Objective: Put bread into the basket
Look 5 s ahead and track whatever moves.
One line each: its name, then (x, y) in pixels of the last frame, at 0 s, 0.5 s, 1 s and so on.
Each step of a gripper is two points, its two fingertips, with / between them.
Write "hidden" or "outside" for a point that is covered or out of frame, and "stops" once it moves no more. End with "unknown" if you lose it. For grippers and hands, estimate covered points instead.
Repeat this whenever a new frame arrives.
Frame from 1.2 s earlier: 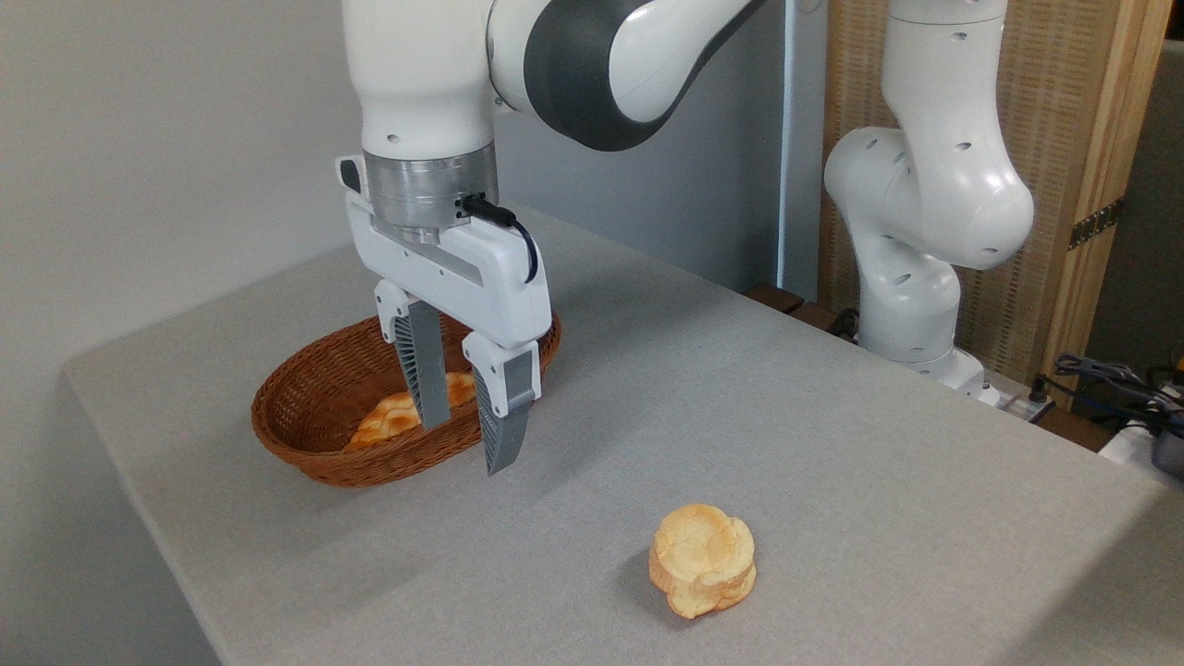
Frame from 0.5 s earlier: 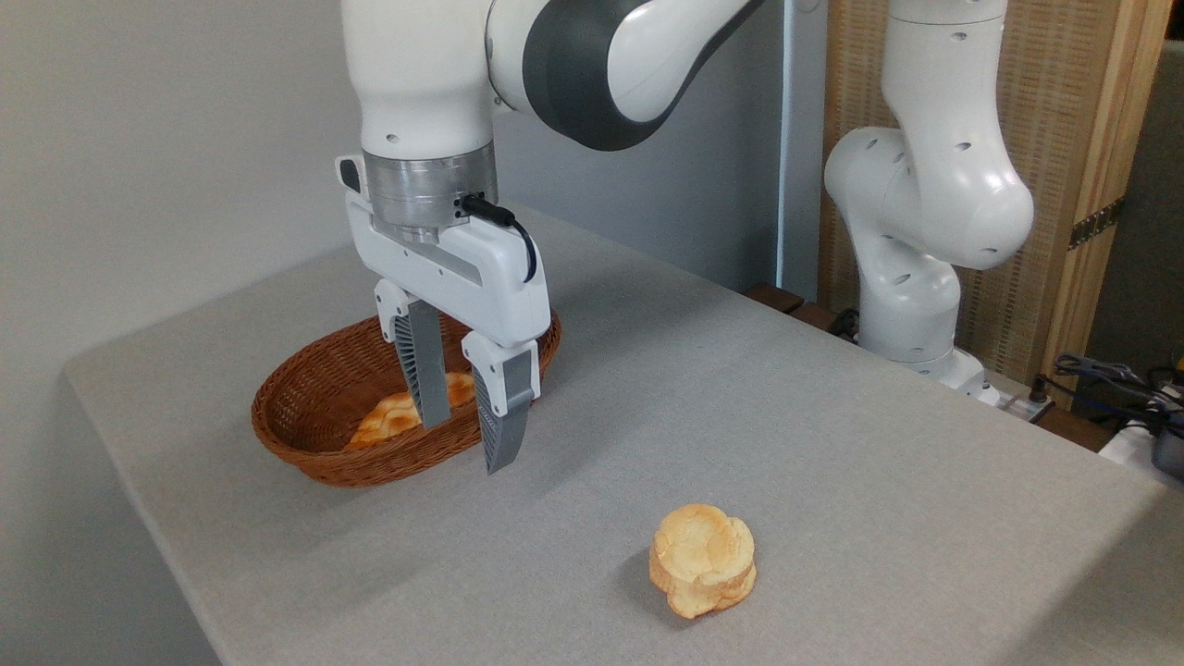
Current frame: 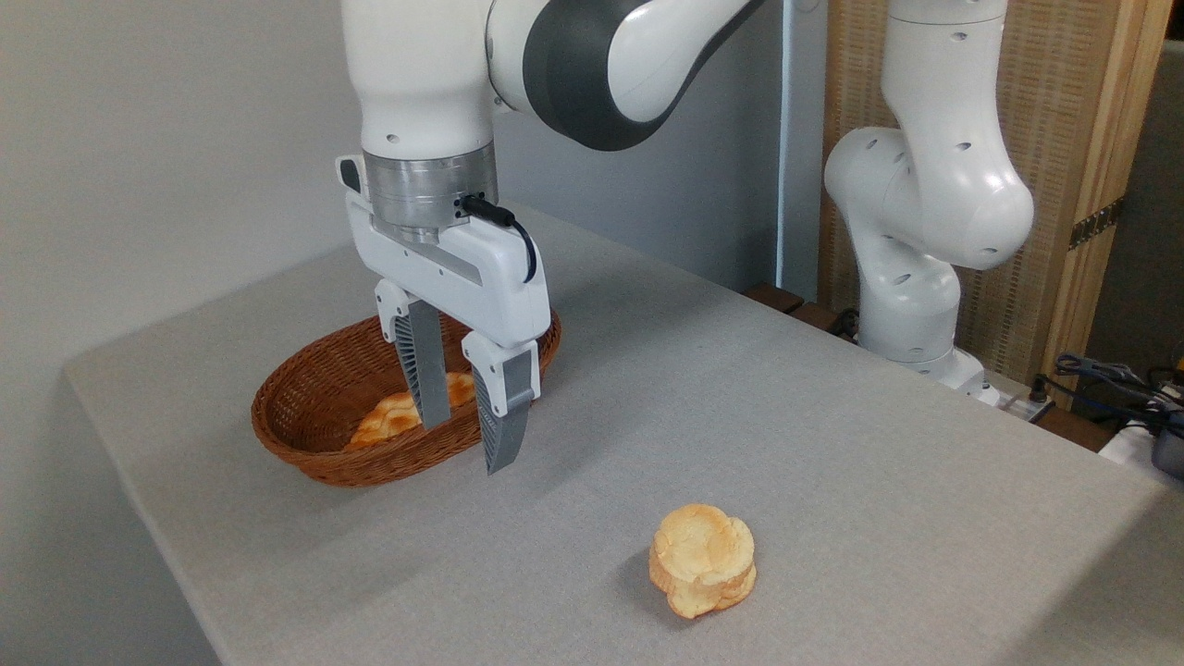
round bread roll: (703, 559) (703, 559) (703, 559) (703, 559) (703, 559) (702, 557) (687, 546) (676, 538) (673, 537) (672, 538) (622, 506)
robot gripper: (437, 426)/(500, 468) (437, 426)/(500, 468) (438, 426)/(501, 468) (515, 449)/(580, 495) (612, 494)/(690, 547) (670, 516)/(747, 570) (662, 518)/(726, 567) (652, 518)/(707, 565) (651, 520)/(703, 565) (656, 526)/(696, 558) (613, 501)/(639, 521)

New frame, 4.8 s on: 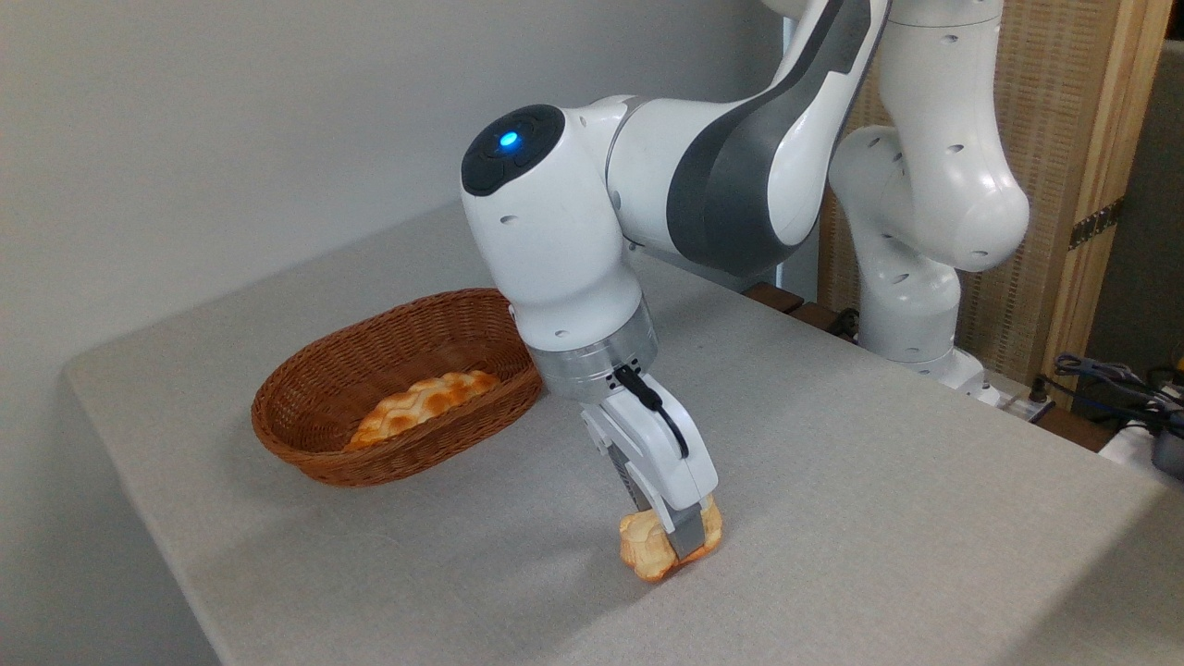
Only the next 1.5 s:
round bread roll: (670, 537) (551, 461) (454, 362) (432, 329)
robot gripper: (660, 531)/(688, 551) (542, 457)/(566, 475) (446, 363)/(469, 378) (424, 331)/(447, 346)

